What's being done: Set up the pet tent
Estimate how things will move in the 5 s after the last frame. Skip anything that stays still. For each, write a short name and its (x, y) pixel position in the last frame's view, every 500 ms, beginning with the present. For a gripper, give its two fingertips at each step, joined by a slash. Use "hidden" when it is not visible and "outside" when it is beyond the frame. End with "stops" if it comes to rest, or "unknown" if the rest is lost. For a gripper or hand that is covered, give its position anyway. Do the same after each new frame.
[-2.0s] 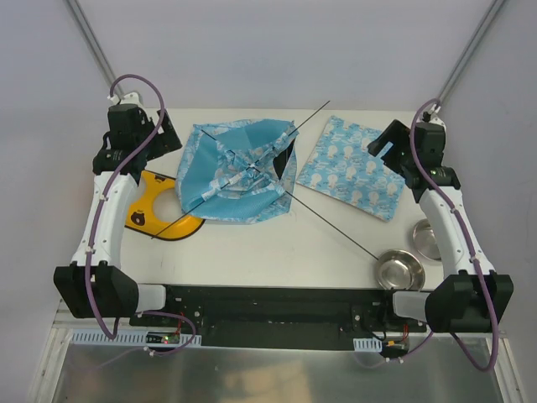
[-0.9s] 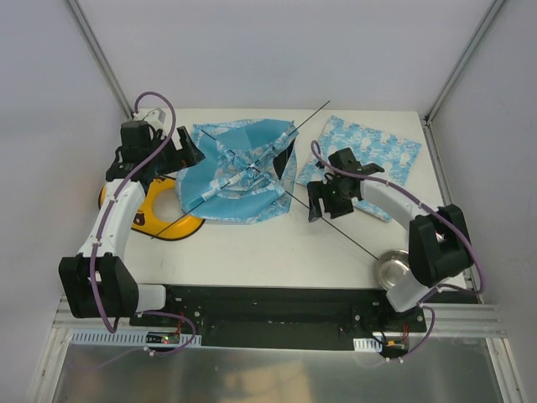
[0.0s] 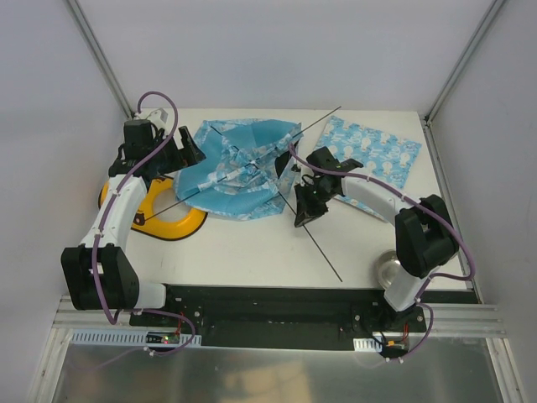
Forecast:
blue pet tent with black poles: (239, 169) (232, 161) (236, 153) (233, 153) (234, 150) (232, 149) (233, 149) (234, 150) (235, 148) (233, 147) (230, 143)
robot's left gripper: (180, 163)/(204, 155) (174, 160)/(200, 151) (177, 161)/(201, 152) (192, 162)/(212, 153) (215, 168)/(231, 159) (230, 163)/(235, 160) (236, 167)/(237, 166) (237, 164)/(238, 163) (238, 163)/(239, 162) (215, 144)/(236, 138) (187, 150)/(213, 146)
robot's right gripper: (297, 225)/(297, 225) (276, 214)/(276, 214) (260, 208)/(261, 209) (249, 203)/(250, 203) (242, 200)/(242, 200) (232, 193)/(232, 193) (230, 195)/(238, 195) (245, 226)/(253, 223) (252, 239)/(252, 239) (247, 237)/(248, 237) (236, 223)/(236, 223)

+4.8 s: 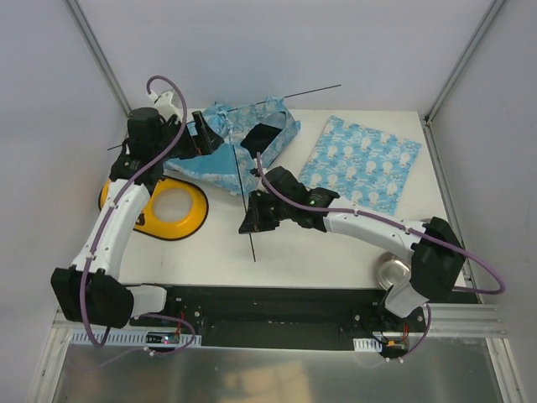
blue pet tent with black poles: (232, 145) (227, 140) (220, 137) (216, 136) (215, 136) (214, 136) (211, 127) (210, 113) (214, 108) (216, 105) (216, 104)
robot's left gripper: (198, 142)/(223, 138) (183, 172)/(210, 165) (201, 188)/(222, 181) (202, 185)/(219, 177) (210, 179)/(220, 174) (215, 178)/(217, 177) (216, 174)/(217, 173) (217, 175)/(218, 175) (216, 175)/(216, 175) (212, 175)/(213, 176) (209, 176)/(210, 176)
robot's right gripper: (241, 230)/(242, 230) (225, 215)/(226, 215) (215, 215)/(216, 215) (204, 208)/(204, 208) (200, 205)/(201, 205) (197, 202)/(198, 202) (197, 196)/(198, 196) (205, 159)/(205, 159) (205, 140)/(206, 141) (209, 134)/(209, 134) (212, 132)/(212, 132)

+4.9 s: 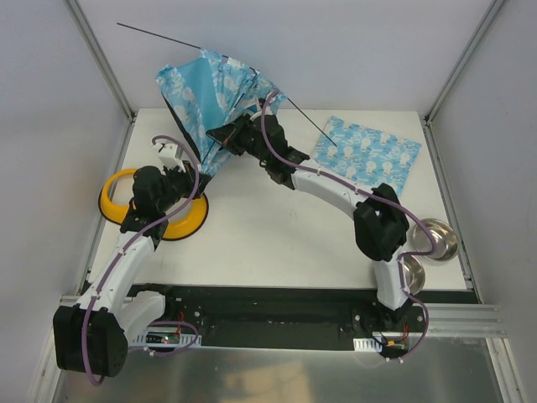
robot's right gripper: (211, 132)/(211, 132) (213, 132)/(214, 132) (215, 132)/(215, 132) (218, 134)/(218, 135) (217, 134)/(217, 134) (216, 138)/(216, 138) (204, 148)/(205, 148) (200, 158)/(203, 160) (201, 170)/(209, 173) (202, 173)/(204, 174) (205, 168)/(205, 168)

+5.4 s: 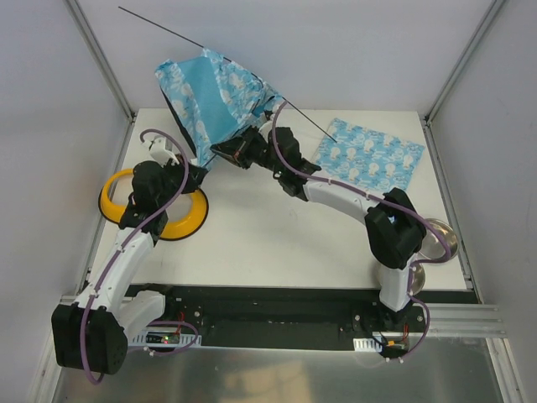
robot's right gripper: (214, 147)/(214, 147) (212, 136)/(212, 137) (214, 135)/(215, 136) (217, 139)/(217, 139) (222, 142)/(222, 142) (225, 145)/(225, 145) (225, 140)/(226, 141) (225, 142)/(225, 143) (225, 147)/(225, 148) stops

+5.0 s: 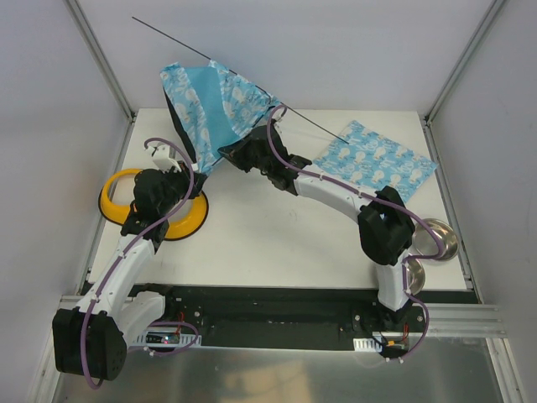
blue pet tent with black poles: (215, 108) (215, 109) (213, 109) (210, 110) (208, 113) (204, 124) (201, 122) (200, 112) (198, 113) (197, 115) (207, 134)
robot's left gripper: (203, 174)/(204, 174) (203, 174)/(204, 174) (203, 175)/(204, 175) (204, 177)/(205, 177) (208, 181)/(209, 181) (208, 183)/(219, 185) (197, 179)/(214, 181) (195, 190)/(215, 192) (199, 178)/(215, 182) (200, 173)/(216, 178) (158, 166)/(188, 167)
robot's right gripper: (223, 150)/(223, 150) (223, 151)/(223, 152) (217, 147)/(217, 148) (214, 155)/(214, 155) (211, 159)/(212, 159) (210, 168)/(211, 168) (214, 182)/(215, 183) (216, 156)/(217, 156) (220, 157)/(220, 157) (221, 158)/(221, 158) (246, 178)/(247, 178)

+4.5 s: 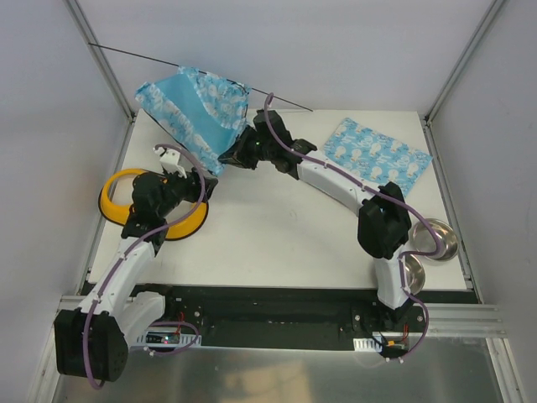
blue pet tent with black poles: (197, 115) (208, 136) (238, 152) (246, 169) (247, 170) (247, 170) (247, 170) (245, 166) (257, 168) (252, 184) (249, 200)
robot's left gripper: (198, 173)/(216, 178) (155, 165)/(185, 165) (149, 161)/(182, 158) (180, 173)/(204, 170) (177, 178)/(200, 173) (146, 173)/(173, 165) (121, 180)/(150, 168) (118, 182)/(148, 169) (122, 185)/(152, 173) (134, 181)/(163, 170) (136, 179)/(165, 168)
robot's right gripper: (222, 159)/(222, 159) (249, 179)/(249, 179) (298, 190)/(299, 189) (308, 200)/(321, 191) (307, 175)/(331, 168) (216, 179)/(236, 185) (181, 191)/(196, 198) (180, 198)/(183, 199) (199, 207)/(200, 208) (207, 209)/(208, 209) (217, 228)/(217, 229)

